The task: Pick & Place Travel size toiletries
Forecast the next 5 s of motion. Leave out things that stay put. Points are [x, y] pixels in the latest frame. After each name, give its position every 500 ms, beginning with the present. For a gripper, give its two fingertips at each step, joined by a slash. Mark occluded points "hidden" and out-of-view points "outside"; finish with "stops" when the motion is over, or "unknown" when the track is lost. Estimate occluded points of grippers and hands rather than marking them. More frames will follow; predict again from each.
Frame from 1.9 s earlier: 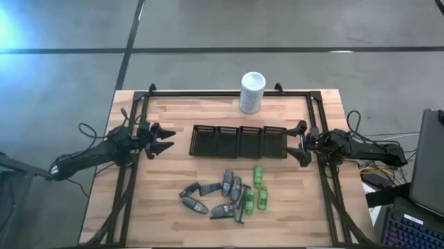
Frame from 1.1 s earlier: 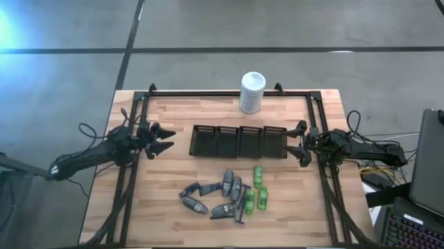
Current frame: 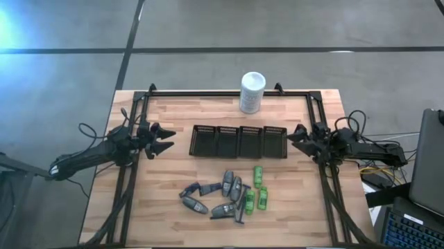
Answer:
small green bottle: [263, 199] [263, 199] [263, 199] [263, 199] [263, 199] [263, 199] [262, 199] [270, 192] [284, 151] [280, 141] [275, 142]
robot's right gripper: [291, 142]/[286, 136] [283, 149]/[279, 142] [289, 153]/[280, 148] [283, 177]/[276, 179] [268, 192]/[275, 193] [254, 200]/[268, 201] [257, 201]/[271, 200] [267, 196]/[270, 196] [280, 152]/[284, 152] [277, 142]/[282, 143] [273, 140]/[282, 141]

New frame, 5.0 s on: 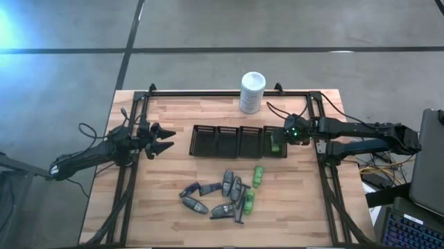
small green bottle: [275, 142] [275, 149] [276, 158] [277, 158] [277, 158] [278, 153] [278, 149] [277, 147] [277, 147] [276, 147] [273, 146]
black plastic basket: [275, 142] [276, 148] [277, 157] [277, 157] [277, 157] [279, 152] [279, 149] [279, 147] [279, 147] [278, 147] [275, 146]
robot's right gripper: [273, 140]/[282, 141] [265, 160]/[276, 162] [262, 165]/[275, 164] [284, 157]/[298, 160] [287, 158]/[294, 160] [288, 145]/[290, 146] [283, 134]/[287, 136] [278, 134]/[287, 135] [287, 162]/[298, 155] [283, 167]/[292, 157] [279, 167]/[289, 159]

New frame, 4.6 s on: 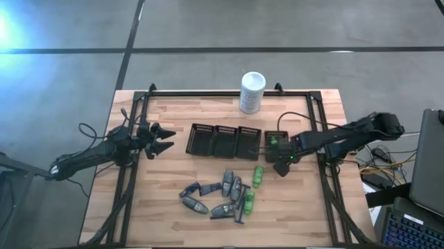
small green bottle: [258, 176] [258, 176] [258, 176] [258, 176] [268, 177] [276, 158] [276, 148] stops
robot's right gripper: [280, 167]/[289, 158] [279, 169]/[291, 163] [256, 177]/[271, 178] [250, 177]/[264, 177] [264, 179]/[270, 177] [274, 168]/[279, 168] [271, 146]/[277, 146] [265, 149]/[275, 148] [253, 183]/[266, 183] [247, 199]/[260, 199] [252, 201]/[264, 202]

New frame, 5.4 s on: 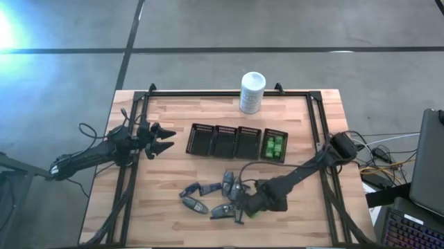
small green bottle: [256, 206] [262, 206] [266, 190] [268, 172] [271, 153] [272, 149] [273, 149] [273, 148] [273, 147] stops
robot's left gripper: [175, 134]/[174, 143] [175, 134]/[174, 143] [175, 134]/[174, 143] [175, 134]/[174, 143] [175, 134]/[174, 143] [175, 134]/[174, 143] [175, 134]/[172, 136] [172, 126]/[172, 127] [171, 147]/[175, 156] [181, 163]/[184, 177] [195, 176]/[199, 191]
robot's right gripper: [250, 207]/[266, 208] [254, 203]/[269, 204] [260, 204]/[271, 202] [260, 192]/[265, 192] [268, 150]/[274, 151] [272, 145]/[278, 146] [268, 143]/[279, 144] [258, 144]/[272, 145] [259, 146]/[272, 146] [263, 152]/[276, 149] [265, 155]/[277, 148]

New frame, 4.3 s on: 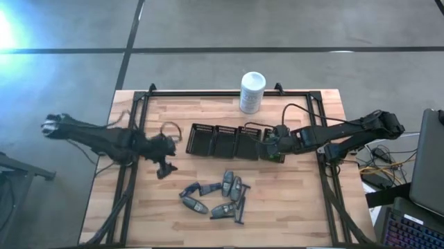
dark blue tube: [189, 190] hidden hidden hidden [201, 156] [202, 138] [206, 139] stops
robot's left gripper: [176, 155]/[178, 169] [190, 171]/[193, 186] [199, 182]/[202, 194] [200, 186]/[201, 191] [205, 147]/[209, 150] [199, 127]/[204, 128] [208, 138]/[214, 145] [208, 162]/[208, 174] [218, 172]/[221, 183] [222, 179]/[224, 190] [222, 180]/[226, 191]
robot's right gripper: [261, 149]/[274, 147] [264, 154]/[278, 149] [266, 154]/[277, 147] [266, 154]/[278, 147] [266, 152]/[277, 146] [266, 151]/[276, 146] [266, 151]/[276, 145] [265, 150]/[277, 147] [272, 157]/[285, 152] stops

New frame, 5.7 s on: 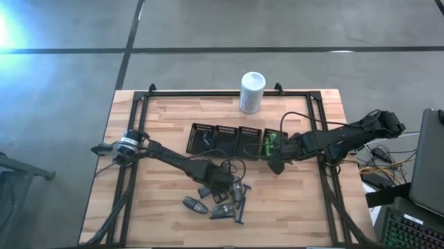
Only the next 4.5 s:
dark blue tube: [209, 190] [204, 161] [199, 132] [199, 141] [199, 142] [199, 142] [199, 142] [199, 142] hidden hidden
small gray bottle: [195, 205] [195, 205] [195, 205] [195, 205] [195, 205] [195, 205] hidden hidden hidden [228, 150]
robot's left gripper: [220, 183]/[222, 189] [206, 141]/[211, 144] [203, 119]/[208, 121] [200, 127]/[208, 129] [219, 152]/[221, 161] [207, 195]/[204, 208] [199, 198]/[194, 213] [198, 198]/[192, 213] [197, 200]/[194, 210] [206, 173]/[211, 181]

